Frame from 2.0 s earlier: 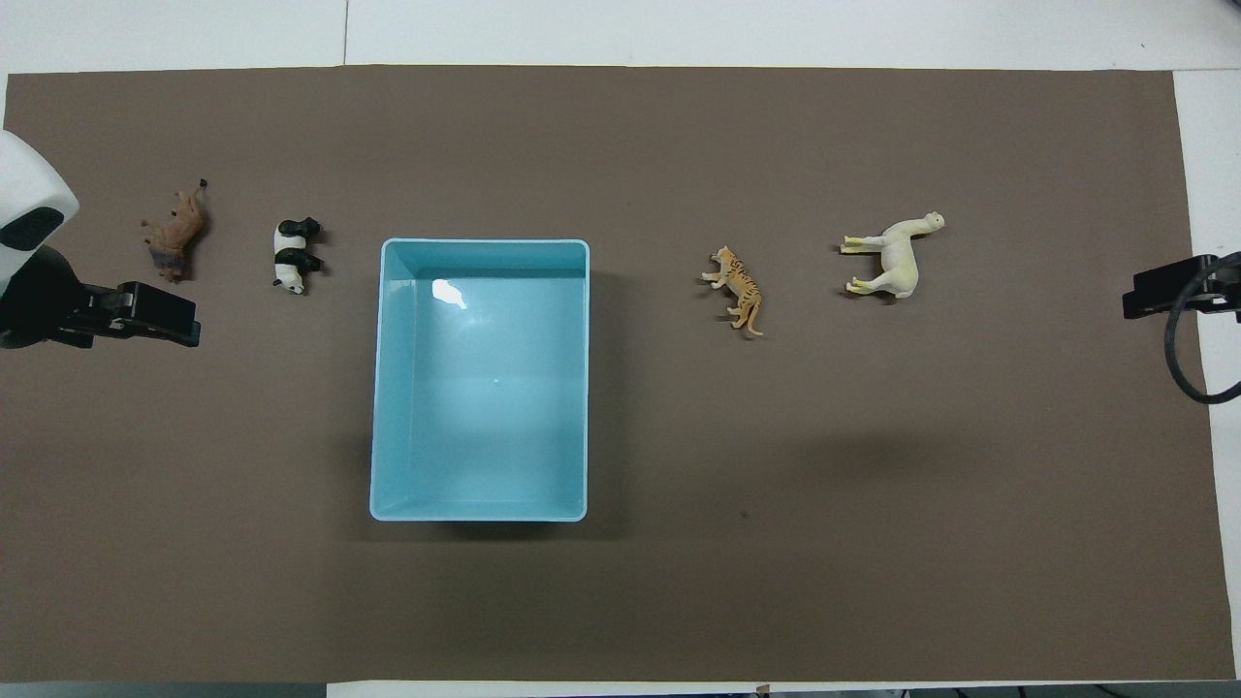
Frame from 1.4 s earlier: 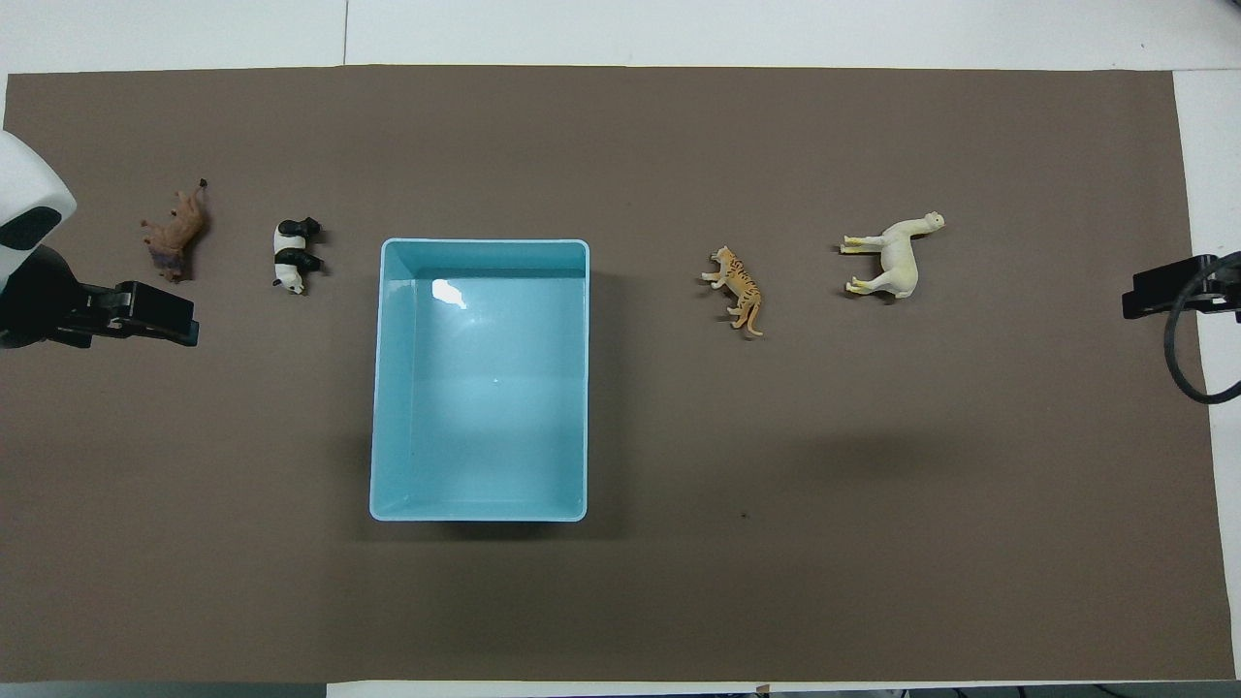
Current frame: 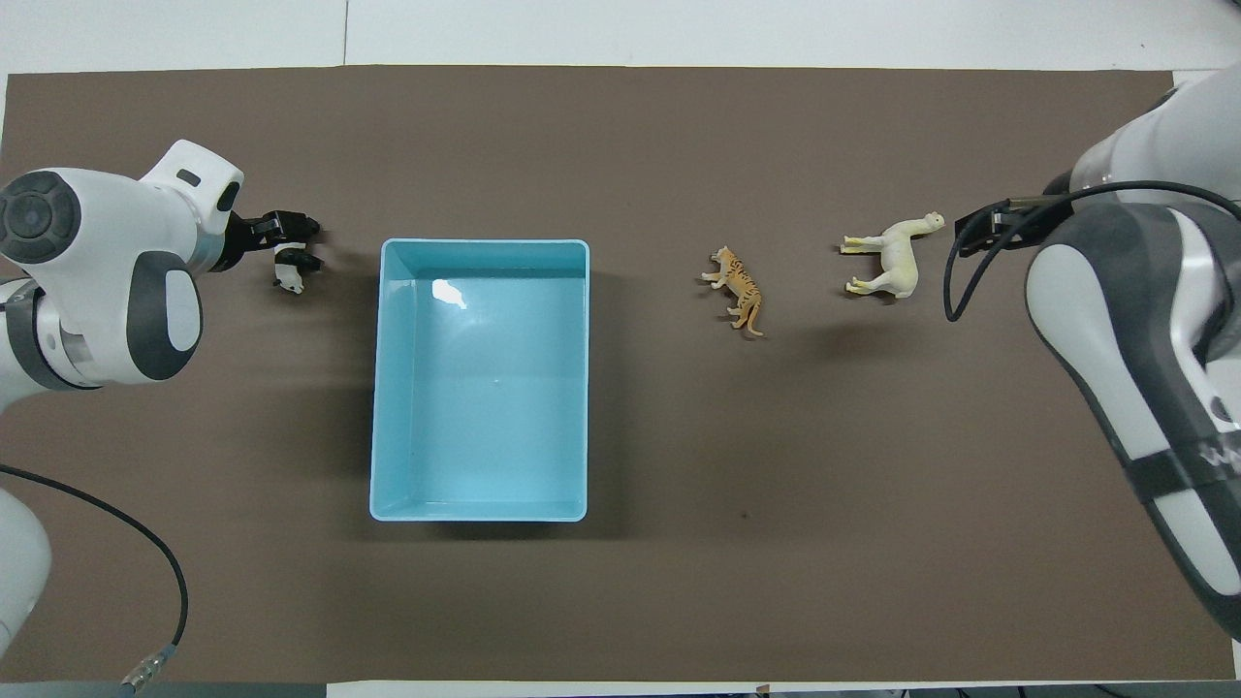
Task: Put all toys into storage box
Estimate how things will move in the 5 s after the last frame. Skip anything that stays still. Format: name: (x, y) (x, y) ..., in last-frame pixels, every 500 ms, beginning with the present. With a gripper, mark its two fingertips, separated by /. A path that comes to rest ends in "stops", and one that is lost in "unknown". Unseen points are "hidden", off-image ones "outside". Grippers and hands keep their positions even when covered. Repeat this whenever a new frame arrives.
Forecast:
black and white toy panda: (295, 254) (295, 254) (295, 254) (295, 254) (291, 250) (266, 218) (486, 278) (545, 306) (562, 306) hidden (562, 306)
cream toy llama: (894, 258) (894, 258) (894, 258) (894, 258) (894, 258) (892, 260) (890, 260) (890, 260) (815, 191) (553, 281) (489, 342)
left gripper: (312, 221)/(316, 240) (315, 221)/(318, 257) (326, 226)/(320, 263) (324, 231)/(316, 262) (314, 224)/(311, 257) (279, 187)/(296, 220) (460, 231)/(406, 282) (482, 249)/(391, 310) (247, 185)/(250, 216) (162, 195)/(164, 221) (191, 222)/(187, 250)
right gripper: (958, 221)/(958, 252) (905, 221)/(905, 259) (894, 231)/(894, 275) (896, 240)/(896, 283) (896, 241)/(896, 283) (896, 244)/(896, 279) (894, 248)/(896, 276) (894, 248)/(896, 275) (817, 175)/(821, 206) (553, 264)/(557, 297) (491, 330)/(493, 360)

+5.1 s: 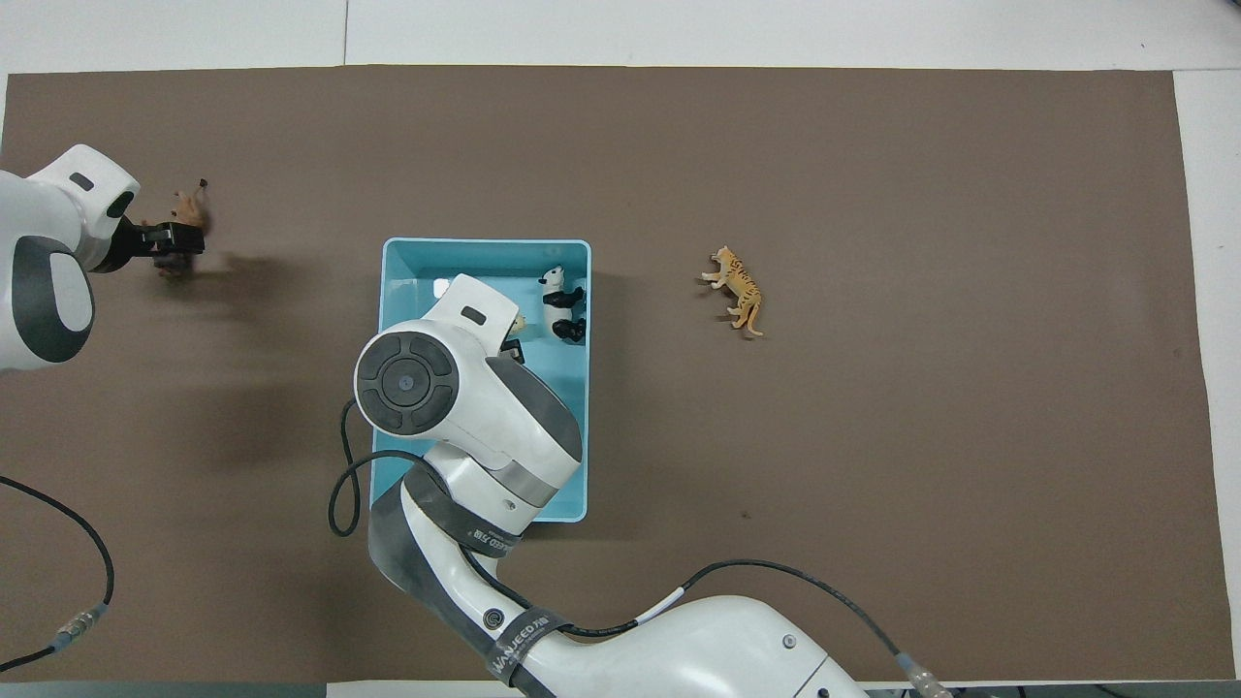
brown toy lion: (176, 235) (176, 235) (176, 235) (177, 235) (177, 234) (165, 227) (223, 271) (380, 382) (475, 467) hidden hidden
left gripper: (200, 229)/(194, 258) (201, 239)/(199, 264) (192, 243)/(194, 268) (183, 242)/(186, 267) (182, 241)/(184, 266) (167, 231)/(169, 262) (224, 240)/(228, 277) (378, 287)/(385, 324) (356, 308)/(358, 344) (199, 321)/(201, 362) (194, 310)/(196, 351)
right gripper: (479, 345)/(481, 374) (483, 325)/(485, 364) (599, 281)/(608, 323) (732, 251)/(736, 288) (752, 273)/(724, 302) (751, 279)/(728, 299) (745, 271)/(727, 287) (738, 250)/(719, 267) (690, 229)/(670, 247) (510, 323)/(491, 341) (537, 366)/(520, 384)

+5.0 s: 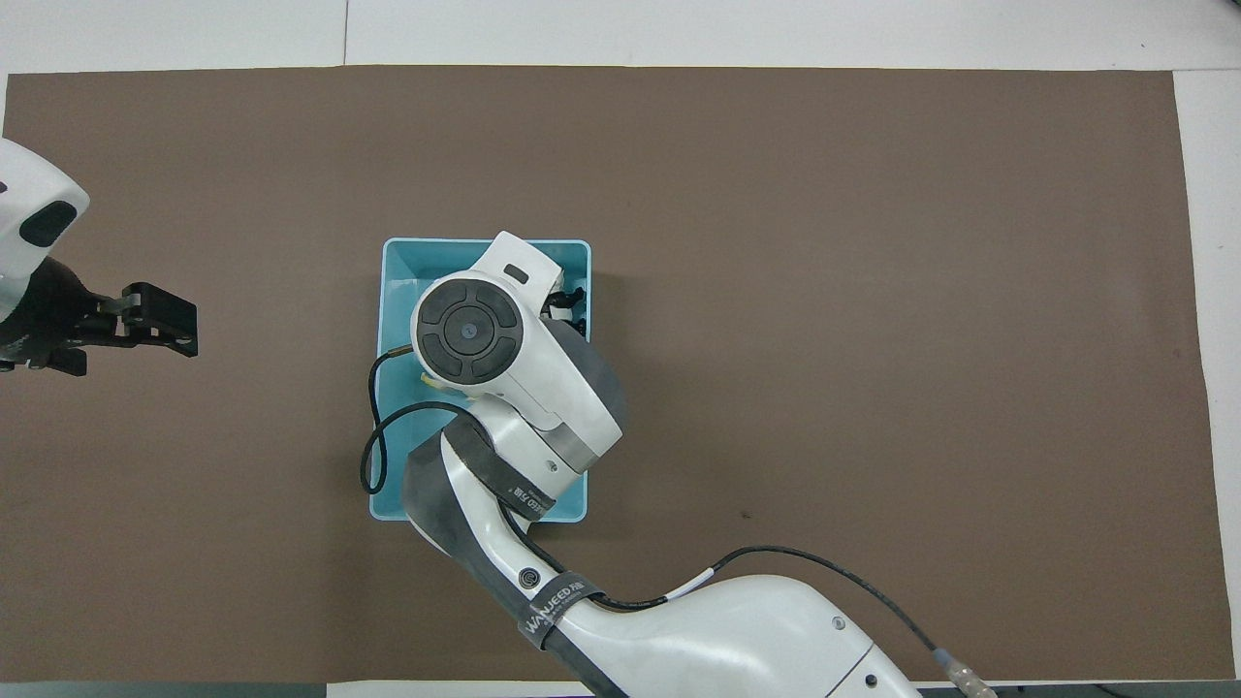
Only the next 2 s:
right gripper: (537, 368)/(520, 386) (546, 267)/(516, 297) (807, 111)/(812, 142) (1001, 196)/(997, 233) (1030, 283)/(1030, 318)

